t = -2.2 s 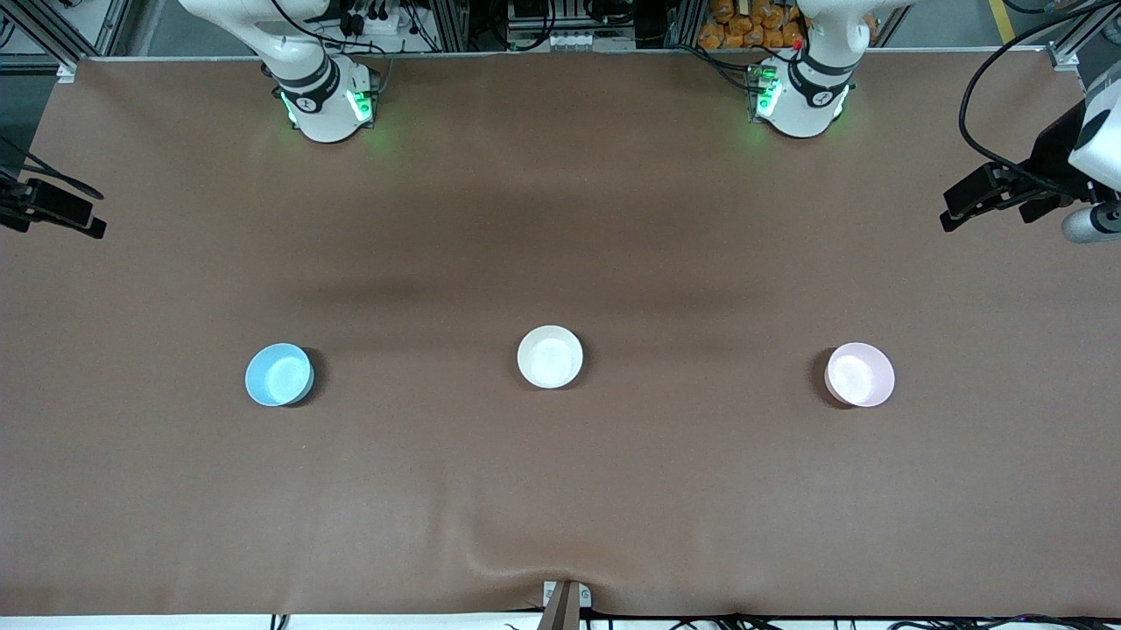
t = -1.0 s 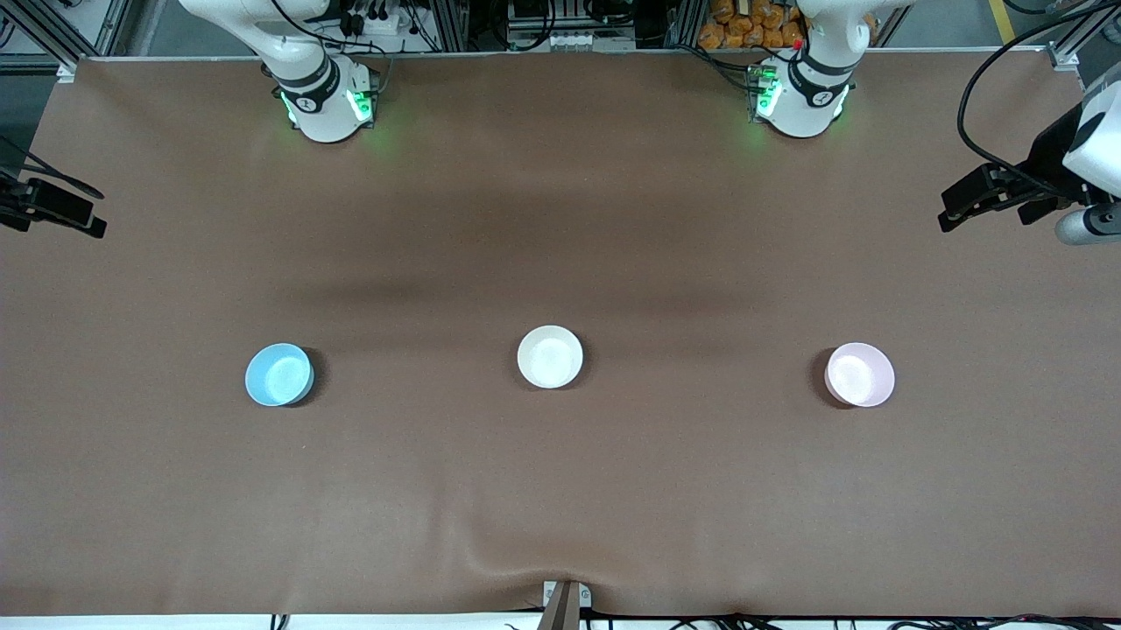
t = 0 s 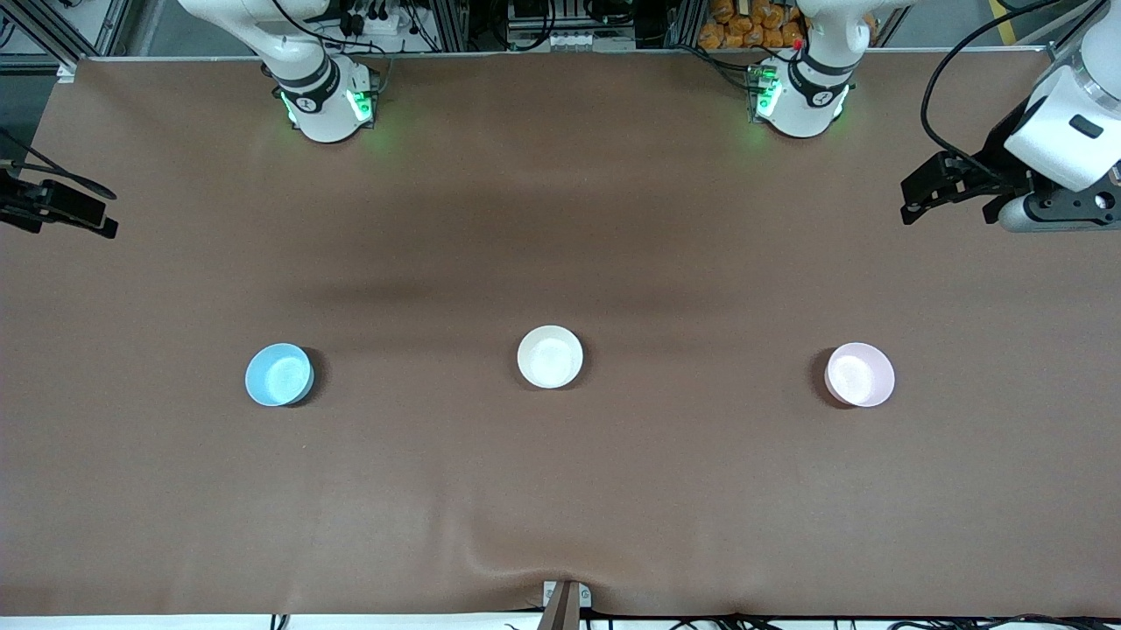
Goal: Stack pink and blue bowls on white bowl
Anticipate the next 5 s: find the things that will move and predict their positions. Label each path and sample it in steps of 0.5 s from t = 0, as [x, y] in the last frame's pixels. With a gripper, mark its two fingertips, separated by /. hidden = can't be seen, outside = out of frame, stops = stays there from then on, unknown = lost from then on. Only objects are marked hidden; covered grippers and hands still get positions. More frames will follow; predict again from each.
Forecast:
robot's left gripper: [907, 218]/[982, 216] [904, 219]/[979, 217] [901, 220]/[975, 218] [895, 238]/[966, 236] [890, 302]/[955, 298] [891, 344]/[943, 335] [888, 367]/[934, 359] [890, 382]/[926, 377] [885, 385]/[912, 383] [881, 382]/[891, 382] [886, 385]/[887, 385]
robot's right gripper: [44, 226]/[113, 231] [45, 227]/[115, 231] [50, 227]/[119, 231] [52, 229]/[122, 232] [56, 240]/[126, 243] [65, 242]/[136, 244] [57, 234]/[126, 238] stops

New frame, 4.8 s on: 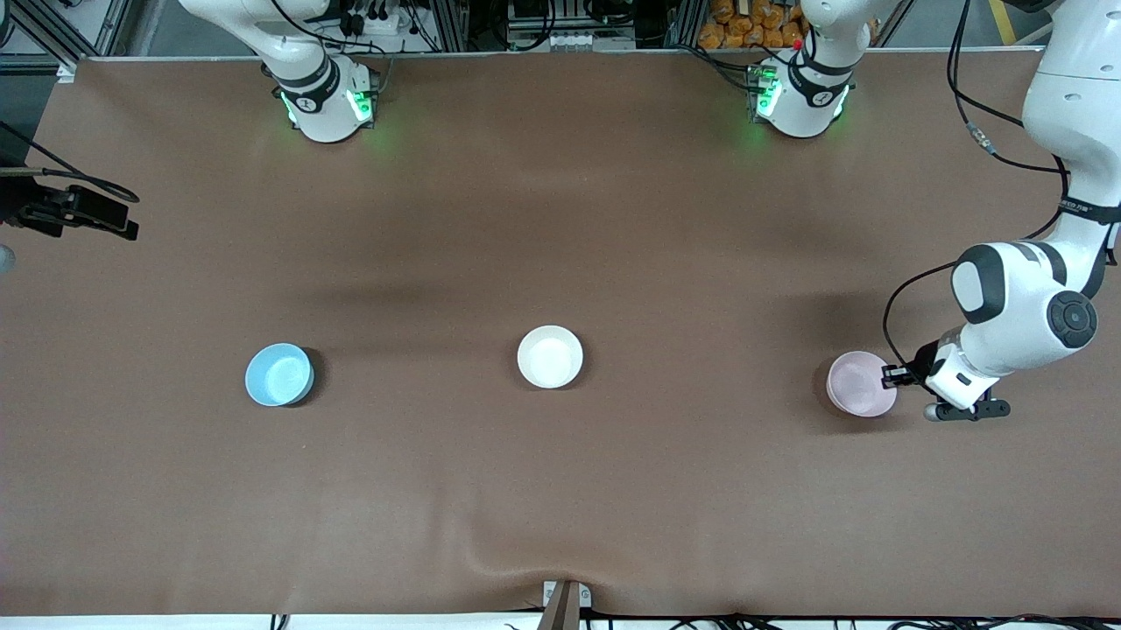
pink bowl: [862, 383] [833, 373] [749, 362] [659, 348] [577, 337] [565, 344] [554, 350] stops
blue bowl: [278, 374] [278, 374] [278, 374] [278, 374] [278, 374] [278, 374] [278, 374] [280, 375] [284, 376] [295, 376] [344, 375]
robot's left gripper: [887, 385]/[888, 384] [860, 376]/[862, 376] [777, 358]/[778, 358] [670, 336]/[672, 336] [599, 329]/[600, 328] [572, 338]/[573, 338] [571, 342]/[572, 341] [578, 347]/[579, 346] [569, 364]/[597, 353] [668, 378]/[718, 360] [789, 336]/[852, 321]
robot's right gripper: [65, 230]/[134, 233] [67, 231]/[136, 233] [104, 251]/[165, 256] [178, 301]/[230, 305] [201, 333]/[251, 336] [226, 360]/[272, 364] [233, 369]/[271, 370] [241, 375]/[268, 375] [255, 378]/[256, 378] [262, 375]/[263, 375] [309, 372]/[311, 373]

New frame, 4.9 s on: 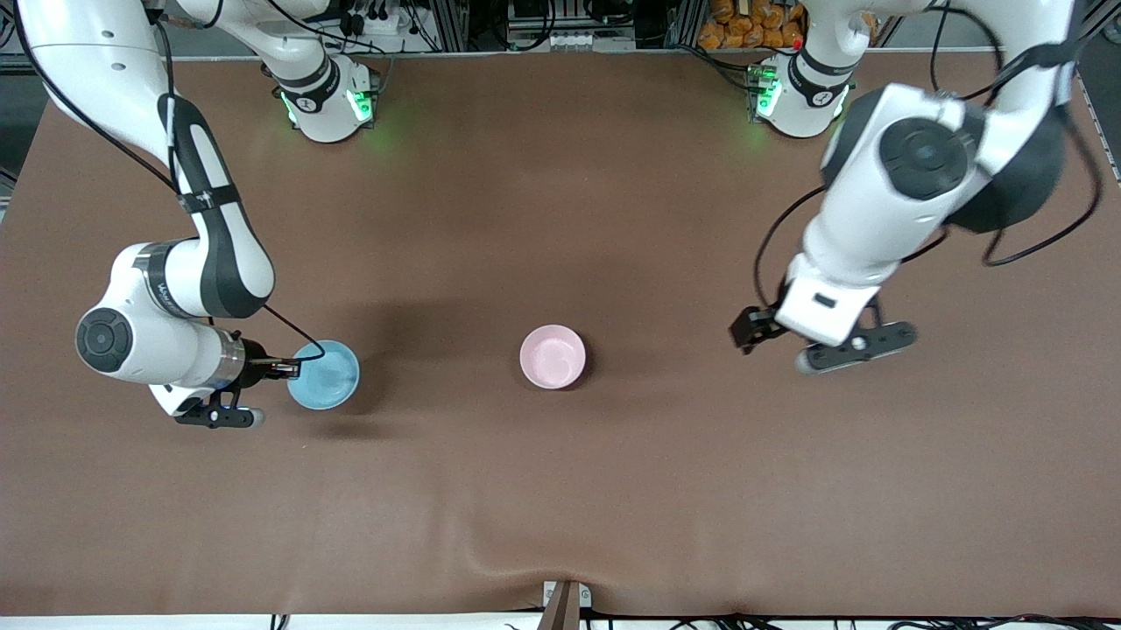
blue bowl: [322, 374] [411, 376] [486, 373] [528, 363] [546, 349] stops
robot's left gripper: [749, 347]/[808, 331] [917, 289]/[990, 276] [966, 239]/[1041, 229] [982, 219]/[1059, 208] [985, 205]/[1062, 194] [983, 206]/[1060, 195] [982, 210]/[1059, 199] [983, 220]/[1060, 210] stops
robot's right gripper: [294, 373]/[295, 374] [376, 369]/[377, 369] [464, 360]/[465, 361] [511, 348]/[512, 349] [524, 332]/[525, 333] [520, 332]/[525, 334] [500, 329]/[532, 346] [442, 350]/[485, 371] [378, 356]/[425, 371] [333, 350]/[384, 362] [220, 328]/[274, 334]

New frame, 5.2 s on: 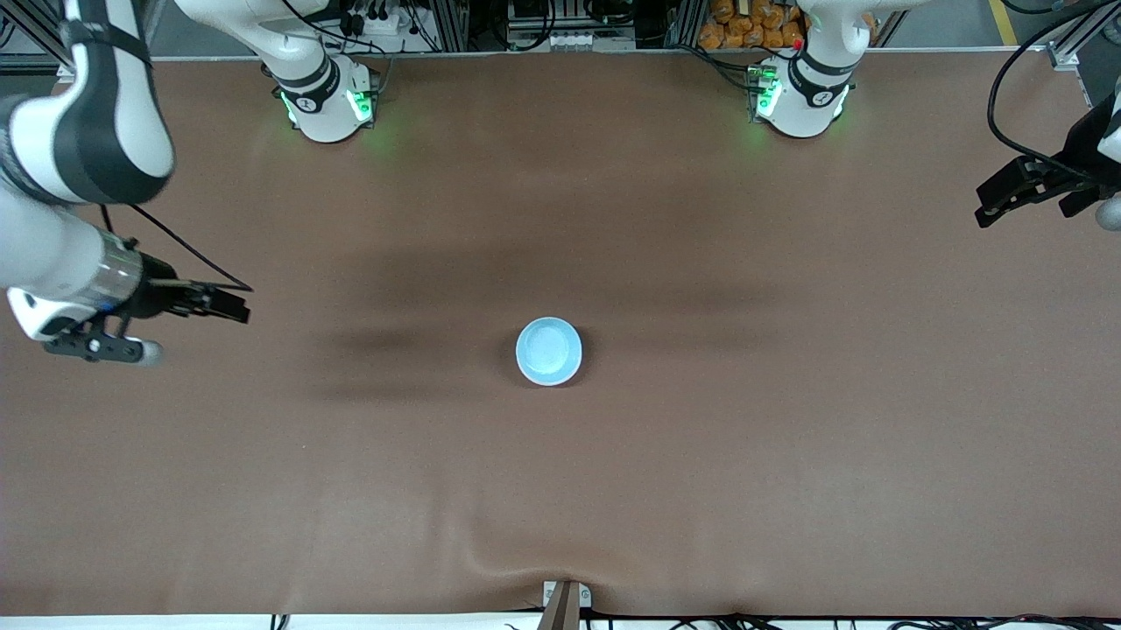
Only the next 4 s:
robot's left gripper: [982, 222]/[1059, 211] [977, 221]/[1053, 212] [975, 221]/[1050, 212] [1010, 220]/[1085, 209] [989, 236]/[1061, 225] [984, 246]/[1053, 235] [974, 249]/[1043, 239] [870, 267]/[937, 267] [818, 273]/[883, 278]
robot's right gripper: [186, 309]/[241, 314] [83, 248]/[142, 250] [66, 218]/[130, 220] [47, 211]/[114, 216] [41, 199]/[110, 204] [44, 203]/[113, 207] [48, 206]/[116, 210] [54, 208]/[123, 211] [57, 212]/[125, 214]

